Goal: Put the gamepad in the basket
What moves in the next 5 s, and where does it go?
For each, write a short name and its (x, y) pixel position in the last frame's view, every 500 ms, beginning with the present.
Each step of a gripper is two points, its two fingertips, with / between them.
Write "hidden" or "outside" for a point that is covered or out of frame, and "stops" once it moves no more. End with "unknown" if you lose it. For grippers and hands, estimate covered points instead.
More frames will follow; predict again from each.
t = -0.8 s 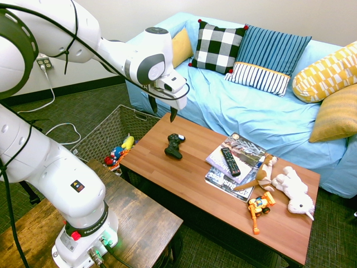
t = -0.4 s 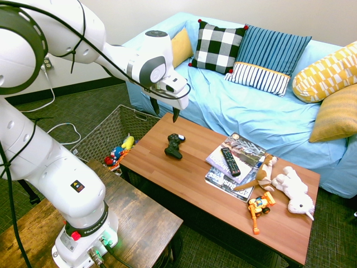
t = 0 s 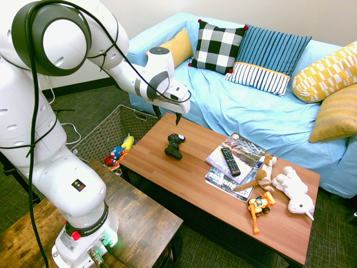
black gamepad: (174, 146) (174, 146) (174, 146) (174, 146) (174, 146) (175, 146) (174, 140) (158, 127) (137, 120) (131, 125) (125, 130)
robot gripper: (160, 119)/(177, 125) (161, 126)/(178, 130) (163, 134)/(181, 136) (167, 142)/(183, 143) (168, 146)/(184, 147) (169, 147)/(183, 149) (170, 142)/(179, 143) (153, 128)/(162, 129) (133, 121)/(141, 122) (127, 125)/(135, 127) (120, 130)/(128, 132)

